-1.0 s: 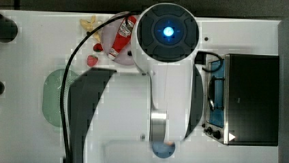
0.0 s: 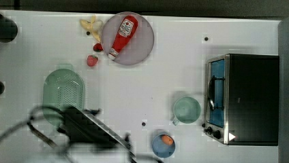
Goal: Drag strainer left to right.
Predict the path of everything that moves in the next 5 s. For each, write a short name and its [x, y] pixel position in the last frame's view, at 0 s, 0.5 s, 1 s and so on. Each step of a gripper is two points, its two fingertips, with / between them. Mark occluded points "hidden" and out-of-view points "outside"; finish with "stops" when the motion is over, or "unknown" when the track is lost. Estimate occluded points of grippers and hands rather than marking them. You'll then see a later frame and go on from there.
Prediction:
green oval strainer: [64, 98] [64, 98] [64, 98] [64, 98] [65, 100] [68, 100] [83, 100] [102, 99] [115, 97] [133, 99] [140, 96]
gripper: [126, 145]/[95, 120] [75, 123]/[57, 106] [60, 119]/[51, 99] [72, 113]/[69, 95] [84, 110]/[82, 92] [85, 105]/[83, 88] [98, 109]/[99, 91] [111, 107]/[111, 89] [128, 105]/[129, 88] [141, 108]/[142, 91] [150, 105]/[151, 88]

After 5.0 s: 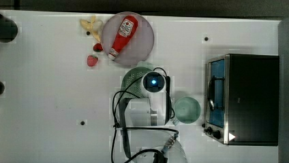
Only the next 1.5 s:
green oval strainer: [141, 96] [156, 99] [158, 99] hidden
gripper: [151, 105]/[152, 87] [166, 108]/[167, 90] [165, 106]/[162, 88] [163, 108]/[154, 86]

